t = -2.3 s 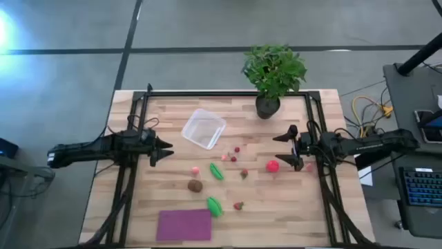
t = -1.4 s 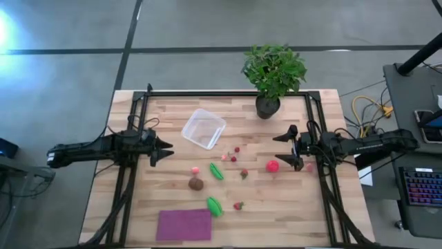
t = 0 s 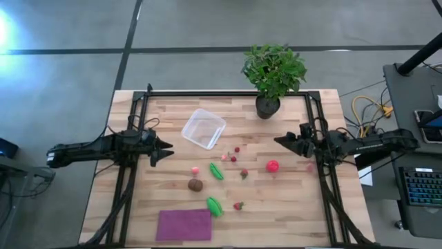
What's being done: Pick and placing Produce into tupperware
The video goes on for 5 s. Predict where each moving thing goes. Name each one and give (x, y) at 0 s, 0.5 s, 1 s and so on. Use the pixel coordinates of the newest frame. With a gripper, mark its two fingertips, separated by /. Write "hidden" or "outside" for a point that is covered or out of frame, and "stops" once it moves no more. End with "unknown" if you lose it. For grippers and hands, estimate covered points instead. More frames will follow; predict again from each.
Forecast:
left gripper: (173, 145)/(174, 152) (173, 144)/(175, 151) (175, 140)/(175, 143) (175, 139)/(175, 141) (175, 137)/(175, 139) (174, 133)/(174, 134) stops
right gripper: (274, 138)/(274, 140) (278, 128)/(278, 129) (297, 109)/(296, 110) (308, 96)/(307, 98) (310, 94)/(308, 95) (302, 90)/(300, 92) (286, 107)/(286, 109) (282, 133)/(283, 138) (299, 148)/(297, 161) (311, 154)/(307, 171) (314, 158)/(308, 175)

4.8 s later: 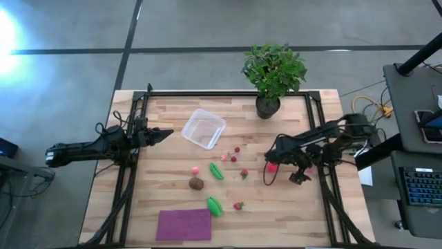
right gripper: (314, 158)/(308, 174) (313, 159)/(308, 174) (312, 160)/(305, 174) (310, 161)/(304, 176) (309, 159)/(304, 175) (309, 155)/(312, 169) (308, 159)/(317, 172) (308, 159)/(318, 172) (306, 159)/(315, 172) (307, 159)/(311, 172) (309, 160)/(307, 175)

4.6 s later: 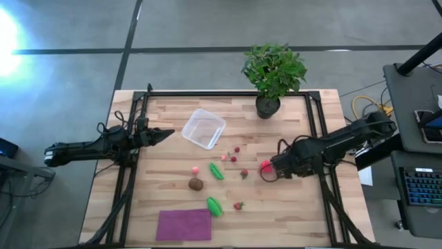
right gripper: (307, 158)/(308, 173) (309, 160)/(306, 175) (312, 161)/(307, 177) (305, 155)/(298, 172) (305, 153)/(306, 168) (307, 157)/(316, 170) (305, 161)/(314, 172) (306, 162)/(314, 172) (307, 163)/(313, 171) (307, 164)/(312, 170) (285, 156)/(289, 161)

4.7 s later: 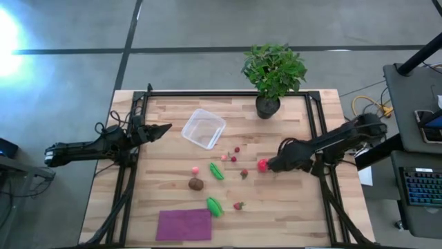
small pink fruit: hidden hidden hidden (210, 130) (205, 126) (202, 123) stops
right gripper: (307, 164)/(311, 169) (270, 150)/(274, 156) (233, 137)/(236, 143) (214, 129)/(216, 136) (221, 130)/(223, 140) (241, 137)/(244, 150) (257, 150)/(261, 164) (262, 157)/(267, 172) stops

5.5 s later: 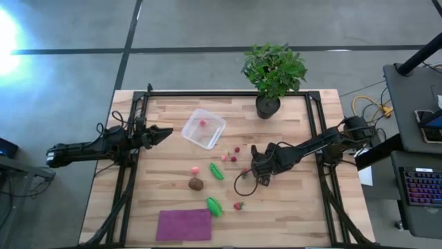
red toy apple: hidden hidden (231, 133) (228, 128) (215, 125) (209, 128) (210, 133) (213, 137) stops
right gripper: (261, 160)/(264, 171) (257, 159)/(260, 169) (231, 129)/(231, 139) (228, 123)/(228, 134) (214, 120)/(215, 131) (209, 124)/(208, 134) (209, 125)/(207, 137) (210, 125)/(208, 140) (221, 135)/(221, 150) (235, 148)/(237, 162) (246, 160)/(250, 173)

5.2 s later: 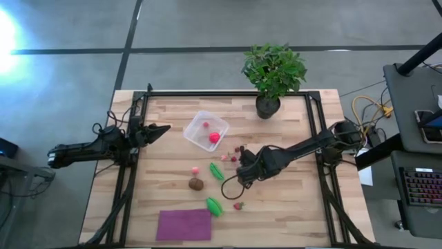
right gripper: (247, 163)/(251, 175) (253, 161)/(255, 178) (253, 159)/(258, 179) (248, 160)/(250, 178) (245, 160)/(248, 173) (244, 161)/(251, 170) (244, 163)/(255, 166) (244, 164)/(256, 166) (244, 166)/(256, 168) (243, 167)/(256, 169) (242, 169)/(254, 171)

